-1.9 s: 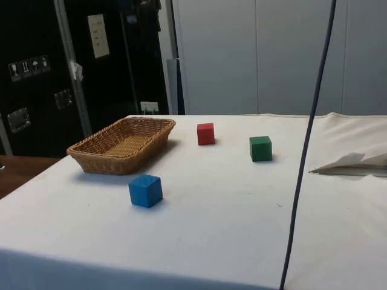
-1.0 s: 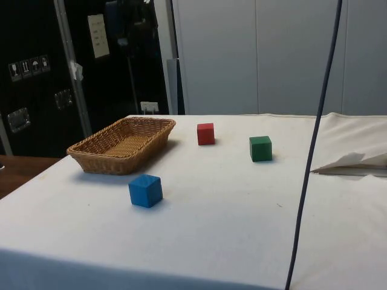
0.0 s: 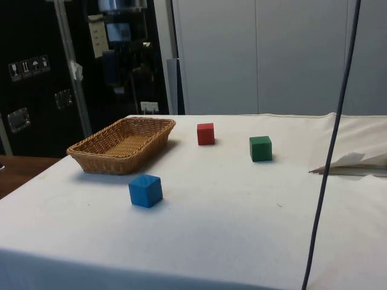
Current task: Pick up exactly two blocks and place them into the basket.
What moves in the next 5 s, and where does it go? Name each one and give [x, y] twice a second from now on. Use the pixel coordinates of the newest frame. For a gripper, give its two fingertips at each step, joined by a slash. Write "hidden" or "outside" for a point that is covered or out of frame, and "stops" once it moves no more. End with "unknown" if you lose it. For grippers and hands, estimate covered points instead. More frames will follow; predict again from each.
blue cube: [146, 191] [146, 191] [146, 191] [146, 191] [146, 191] [147, 188] [144, 181] [141, 159] [132, 143] [120, 136] [123, 130]
robot gripper: [122, 105]/[149, 95] [126, 132]/[152, 118] [128, 159]/[154, 140] [131, 181]/[157, 160] [132, 194]/[158, 173] [137, 195]/[153, 181] [135, 187]/[150, 173] [130, 165]/[146, 151] [122, 149]/[138, 136] [111, 143]/[126, 129] [114, 135]/[129, 124]

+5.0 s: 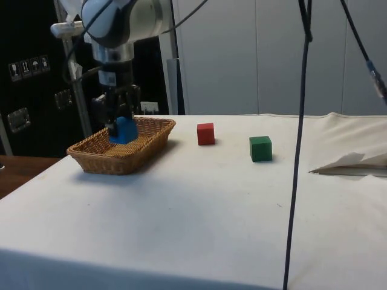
blue cube: [123, 130] [122, 137] [124, 141] [122, 148] stops
robot gripper: [114, 135]/[129, 124] [112, 143]/[128, 130] [115, 146]/[131, 134] [110, 146]/[135, 134] [114, 133]/[138, 123] [121, 118]/[146, 110] [128, 105]/[152, 99] [135, 102]/[155, 94] [143, 103]/[160, 95] [156, 107]/[169, 97] [173, 114]/[181, 104]

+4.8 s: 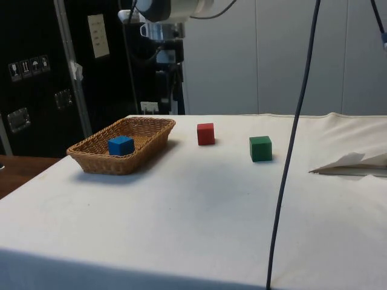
red cube: [206, 134] [206, 134] [206, 134] [206, 134] [206, 134] [206, 134] [206, 134] [202, 126] [196, 111] [190, 97] [178, 103]
robot gripper: [166, 111]/[177, 100] [182, 120]/[188, 108] [193, 125]/[197, 113] [202, 127]/[204, 116] [205, 132]/[206, 121] [204, 138]/[205, 127] [204, 141]/[205, 131] [200, 132]/[202, 123] [193, 117]/[197, 109] [186, 102]/[192, 94] [173, 109]/[180, 99]

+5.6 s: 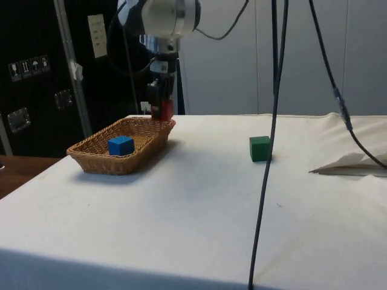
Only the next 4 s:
red cube: [162, 111] [153, 121] [145, 126] [140, 132] [138, 137] stops
robot gripper: [156, 117]/[166, 106] [146, 127]/[158, 117] [138, 132]/[150, 122] [132, 138]/[145, 127] [129, 143]/[145, 131] [125, 142]/[146, 129] [124, 132]/[143, 122] [118, 126]/[139, 117] [113, 120]/[136, 112]

